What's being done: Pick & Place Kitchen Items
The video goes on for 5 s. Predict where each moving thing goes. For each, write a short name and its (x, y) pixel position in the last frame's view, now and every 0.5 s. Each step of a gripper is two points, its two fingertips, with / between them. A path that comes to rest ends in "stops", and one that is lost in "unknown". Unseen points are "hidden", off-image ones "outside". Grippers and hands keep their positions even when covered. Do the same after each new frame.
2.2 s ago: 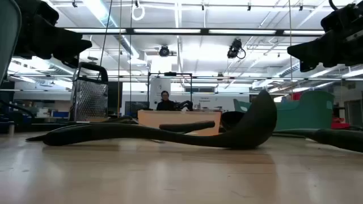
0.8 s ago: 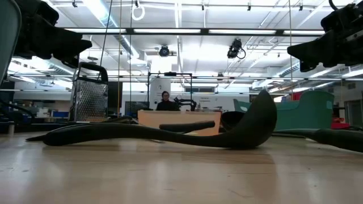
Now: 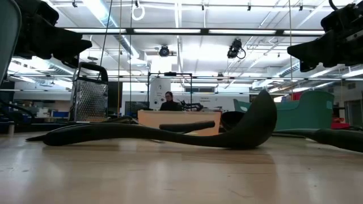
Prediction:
robot's left gripper: (91, 46)/(83, 39) (91, 46)/(83, 39) (91, 46)/(83, 39) (91, 46)/(83, 39) (91, 46)/(83, 39) (91, 46)/(83, 39) (91, 46)/(83, 39) (91, 46)/(83, 39) (91, 46)/(83, 39) (91, 35)/(84, 28) (91, 26)/(83, 16)
robot's right gripper: (287, 51)/(287, 51) (287, 51)/(287, 51) (287, 51)/(287, 51) (287, 51)/(287, 51) (287, 51)/(287, 51) (287, 51)/(287, 51) (287, 51)/(287, 51) (287, 51)/(287, 51) (287, 51)/(287, 51) (287, 42)/(287, 43) (288, 31)/(288, 31)

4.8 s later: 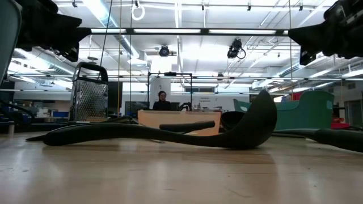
robot's left gripper: (91, 32)/(83, 24) (90, 18)/(82, 8) outside outside outside outside outside outside outside outside outside
robot's right gripper: (288, 33)/(287, 33) (290, 19)/(290, 19) (289, 3)/(289, 4) outside outside outside outside outside outside outside outside

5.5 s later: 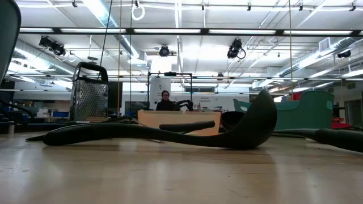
robot's right gripper: outside outside outside outside outside outside outside outside/(265, 6) (279, 16)/(274, 29) (286, 24)/(281, 39) (301, 33)/(295, 49)

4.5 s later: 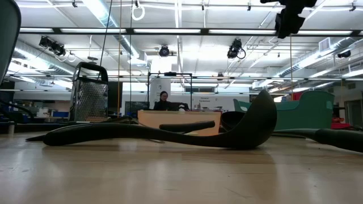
robot's right gripper: (286, 24)/(281, 39) (301, 33)/(295, 49) (311, 59)/(305, 71) (318, 75)/(310, 86) (316, 54)/(307, 69) (323, 41)/(312, 60) (319, 16)/(308, 40) outside/(310, 12) outside/(307, 4) outside/(304, 3) outside/(302, 1)

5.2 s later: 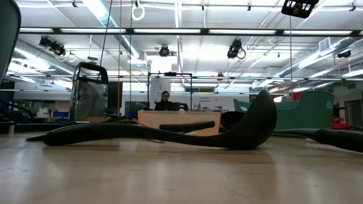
robot's right gripper: outside/(302, 1) outside/(303, 1) outside/(297, 19) (297, 31)/(292, 47) (294, 50)/(296, 61) (308, 80)/(312, 85) (308, 98)/(313, 101) (296, 100)/(302, 105) (315, 119)/(321, 121) (299, 123)/(309, 124) (297, 135)/(307, 134)

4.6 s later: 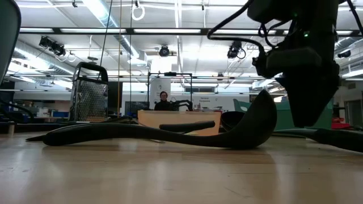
black serving spoon: (301, 131) (301, 131) (301, 131) (300, 131) (298, 131) (292, 131) (291, 131) (292, 125) (293, 114) (291, 92) (280, 48)
utensil with thick black handle: (186, 127) (186, 127) (186, 127) (186, 127) (186, 127) (177, 127) (173, 127) stops
long kitchen knife: (82, 128) (82, 128) (82, 128) (82, 128) (82, 128) (66, 129) (61, 129) stops
robot's right gripper: (298, 128)/(308, 128) (298, 140)/(307, 138) (295, 147)/(305, 146) (295, 146)/(304, 146) (296, 147)/(303, 146) (298, 147)/(302, 147) (299, 147)/(303, 147) (299, 147)/(303, 147) (301, 127)/(305, 128) (296, 102)/(299, 104) (270, 58)/(273, 63)

